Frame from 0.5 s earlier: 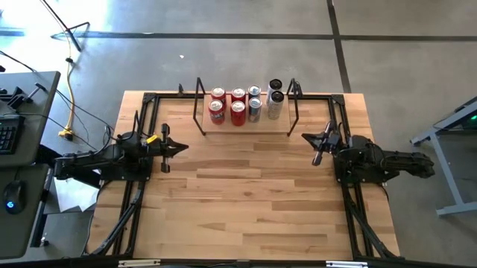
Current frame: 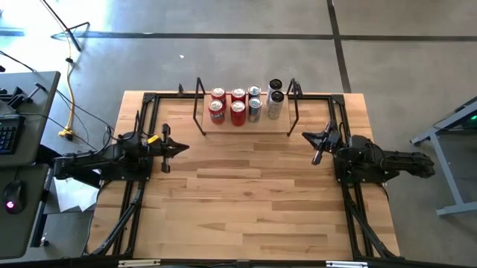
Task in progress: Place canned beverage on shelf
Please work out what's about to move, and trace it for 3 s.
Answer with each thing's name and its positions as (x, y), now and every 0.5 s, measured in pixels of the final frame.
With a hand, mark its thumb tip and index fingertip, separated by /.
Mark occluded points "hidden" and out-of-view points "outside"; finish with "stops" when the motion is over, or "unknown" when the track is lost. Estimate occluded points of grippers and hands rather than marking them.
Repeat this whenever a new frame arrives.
human hand: outside outside outside outside (10, 227)/(0, 203) (13, 222)/(0, 195) (16, 219)/(3, 189)

